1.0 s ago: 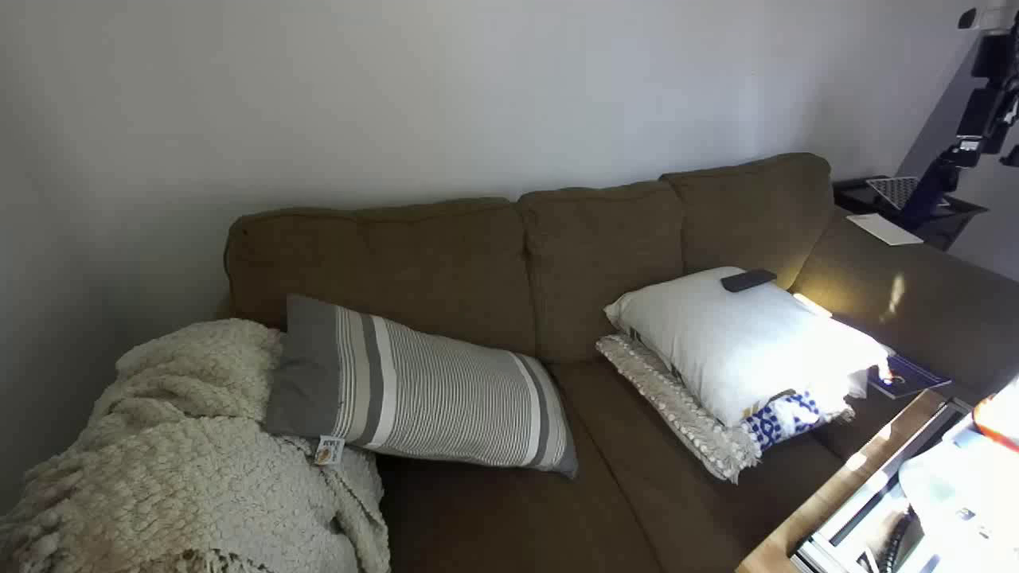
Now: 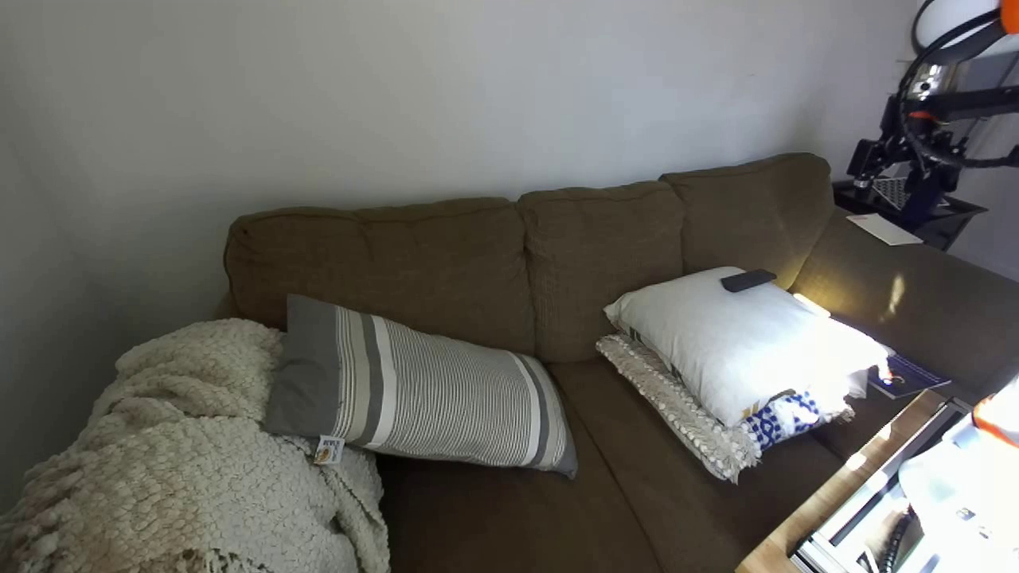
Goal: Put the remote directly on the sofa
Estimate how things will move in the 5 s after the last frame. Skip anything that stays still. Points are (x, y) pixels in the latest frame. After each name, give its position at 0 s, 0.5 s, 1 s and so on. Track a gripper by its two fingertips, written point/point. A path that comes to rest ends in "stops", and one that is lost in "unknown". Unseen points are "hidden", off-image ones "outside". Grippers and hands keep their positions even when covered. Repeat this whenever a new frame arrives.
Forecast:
black remote control: (748, 280) (748, 280) (748, 280) (748, 280) (748, 282) (751, 283) (756, 279) (808, 278) (844, 277) (840, 275) (847, 296)
gripper: (908, 194)/(863, 201) (866, 252)/(818, 257) (834, 257)/(788, 252) (785, 264)/(746, 249) (771, 290)/(737, 272) (756, 293)/(738, 282) (758, 291)/(741, 281) (817, 288)/(796, 281) (847, 290)/(824, 285) (841, 282)/(819, 279) (851, 303)/(833, 304)

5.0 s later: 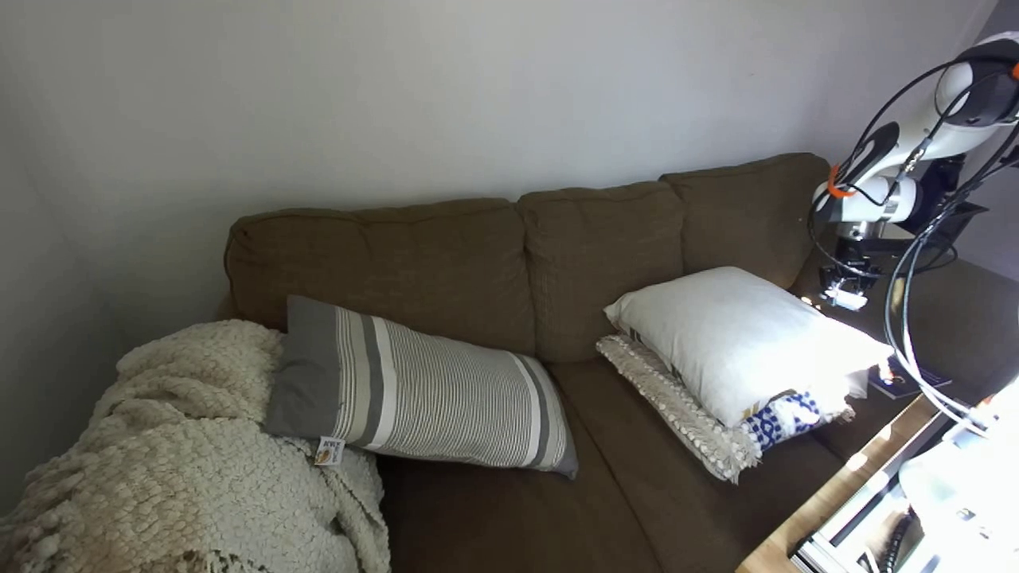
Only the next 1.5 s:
black remote control: (847, 296) (842, 297) (834, 314) hidden
gripper: (851, 303)/(833, 304) (851, 305)/(832, 306) (831, 319)/(814, 321) (840, 345)/(822, 346)

